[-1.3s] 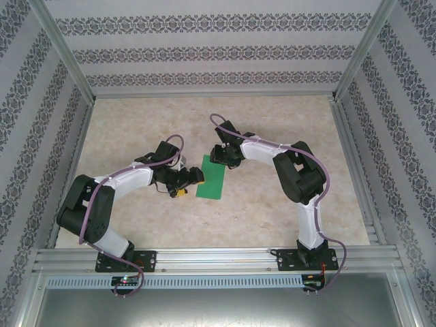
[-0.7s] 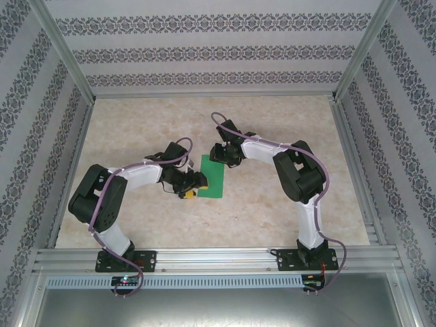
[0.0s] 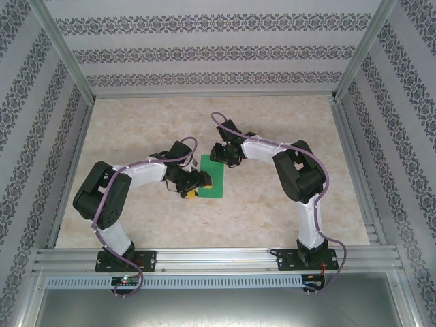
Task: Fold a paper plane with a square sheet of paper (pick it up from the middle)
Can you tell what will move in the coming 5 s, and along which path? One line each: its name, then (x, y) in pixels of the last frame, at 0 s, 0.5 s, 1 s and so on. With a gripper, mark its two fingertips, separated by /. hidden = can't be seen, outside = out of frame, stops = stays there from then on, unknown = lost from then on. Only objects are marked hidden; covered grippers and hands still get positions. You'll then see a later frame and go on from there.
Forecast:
robot's left gripper: (197, 194)/(210, 188) (197, 194)/(211, 188) (201, 192)/(213, 186) (206, 188)/(215, 184) (205, 190)/(213, 187) (208, 189)/(215, 186) (213, 183)/(220, 180) (214, 182)/(223, 177) (216, 181)/(221, 178) stops
robot's right gripper: (214, 159)/(221, 161) (214, 159)/(221, 161) (214, 159)/(221, 161) (215, 161)/(221, 163) (218, 171)/(219, 171) (219, 176)/(219, 176) (218, 175)/(220, 176) (219, 173)/(223, 176) (224, 171)/(229, 174) (223, 174)/(227, 177) (224, 176)/(224, 176)

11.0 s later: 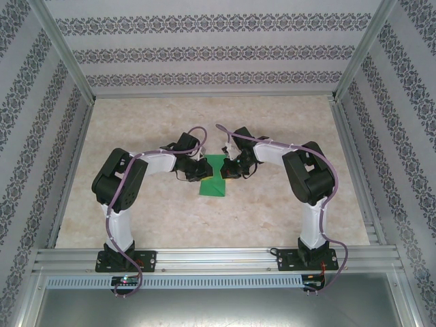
robot's left gripper: (210, 177)/(212, 176) (196, 172)/(199, 171) (212, 178)/(212, 178) (209, 178)/(209, 178) (200, 169)/(201, 169) (210, 179)/(210, 179) stops
robot's right gripper: (223, 178)/(224, 178) (224, 178)/(224, 178) (224, 179)/(224, 179) (224, 179)/(224, 179) (224, 179)/(224, 179) (224, 178)/(224, 178) (224, 177)/(224, 177) (216, 190)/(216, 190) (216, 188)/(216, 188) (218, 190)/(219, 190) (221, 193)/(221, 193)

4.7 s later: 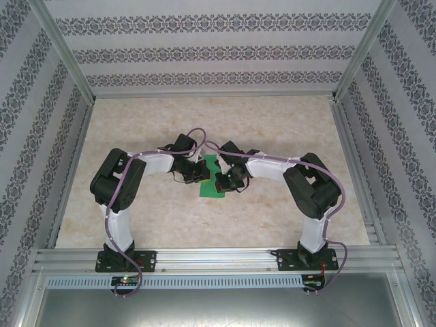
robot's left gripper: (209, 180)/(210, 180) (209, 180)/(210, 180) (209, 180)/(210, 180) (209, 180)/(210, 180) (209, 180)/(210, 180) (209, 180)/(210, 180) (215, 182)/(216, 181) (216, 187)/(216, 187) (211, 183)/(211, 183) (195, 171)/(196, 170) (177, 162)/(193, 156)
robot's right gripper: (219, 191)/(219, 191) (225, 197)/(225, 197) (217, 187)/(217, 187) (215, 189)/(216, 189) (224, 198)/(224, 198) (220, 192)/(221, 192) (221, 193)/(221, 193) (221, 193)/(221, 193) (222, 194)/(222, 194) (222, 193)/(222, 193) (217, 169)/(229, 170)

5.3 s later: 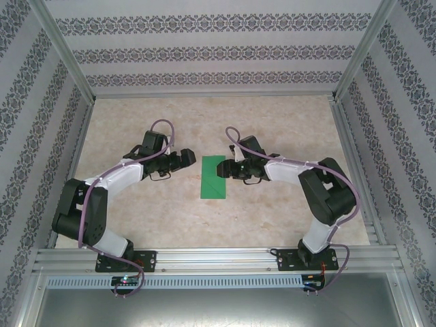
green folded paper: (213, 177) (213, 176) (213, 175) (213, 173) (213, 174) (213, 176) (213, 175) (202, 163) (180, 151) (178, 156) (184, 160)
robot's left gripper: (176, 167)/(194, 160) (185, 175)/(202, 166) (199, 180)/(213, 170) (207, 178)/(214, 172) (207, 181)/(212, 176) (210, 178)/(213, 175) (212, 176)/(213, 175) (205, 159)/(205, 159) (179, 147)/(180, 147) (185, 160)/(185, 161) (192, 167)/(199, 172)
robot's right gripper: (218, 172)/(229, 173) (217, 176)/(223, 176) (222, 173)/(223, 173) (222, 171)/(222, 171) (223, 172)/(223, 172) (222, 173)/(224, 174) (231, 158)/(244, 161) (250, 157)/(269, 161) (259, 158)/(280, 163) stops

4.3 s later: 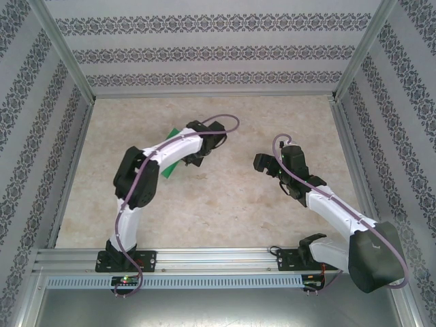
green folded paper: (175, 154) (181, 158) (187, 163) (193, 168) (193, 168) (194, 168) (196, 171) (204, 173) (212, 176) (216, 177) (215, 178)
robot's left gripper: (181, 157)/(182, 157) (191, 166)/(192, 167) (204, 159)/(218, 164) (162, 156)/(184, 150) (130, 165)/(150, 152) (128, 165)/(149, 151) (133, 167)/(153, 153) (154, 166)/(171, 155) (209, 166)/(214, 165) (212, 172)/(213, 172) (211, 173)/(212, 173)
robot's right gripper: (259, 158)/(280, 163) (259, 159)/(280, 165) (259, 160)/(280, 166) (221, 162)/(240, 162) (171, 168)/(188, 165) (167, 173)/(184, 172) (177, 182)/(193, 178) (196, 182)/(213, 180) (222, 175)/(237, 181) (224, 175)/(239, 182) (225, 182)/(235, 187)

